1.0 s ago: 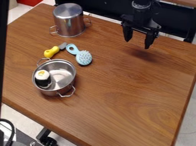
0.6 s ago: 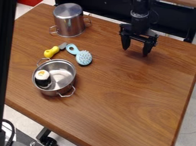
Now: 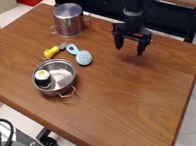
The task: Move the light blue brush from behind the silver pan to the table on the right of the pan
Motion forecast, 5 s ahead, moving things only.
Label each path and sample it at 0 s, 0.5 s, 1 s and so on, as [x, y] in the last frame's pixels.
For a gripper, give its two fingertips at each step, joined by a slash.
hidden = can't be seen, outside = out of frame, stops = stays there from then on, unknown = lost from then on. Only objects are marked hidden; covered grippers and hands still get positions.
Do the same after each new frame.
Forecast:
light blue brush: [80, 55] [80, 55] [80, 55] [80, 55] [80, 55] [80, 55] [80, 55] [80, 55] [82, 54] [89, 52] [96, 50]
black robot gripper: [119, 50]/[139, 55] [97, 43]/[118, 47] [79, 45]/[100, 47] [68, 49]/[90, 47] [73, 50]/[94, 43] [72, 52]/[92, 45] [72, 55]/[91, 47] [73, 59]/[91, 52] [77, 60]/[93, 54] [84, 57]/[97, 52] [91, 53]/[101, 50]

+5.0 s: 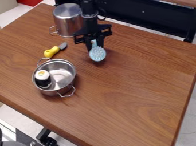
light blue brush: [96, 50] [112, 54] [114, 60] [107, 69] [101, 75] [93, 84] [95, 88] [103, 91] [106, 92] stops
black robot gripper: [91, 53]/[101, 50] [107, 56]/[118, 55] [111, 61]/[121, 63] [105, 71]/[115, 74] [99, 77]/[108, 81] [91, 85]/[99, 91] [92, 88]/[101, 94] [99, 91]/[111, 97] [99, 85]/[119, 94] [102, 71]/[123, 78] [108, 60]/[131, 65]

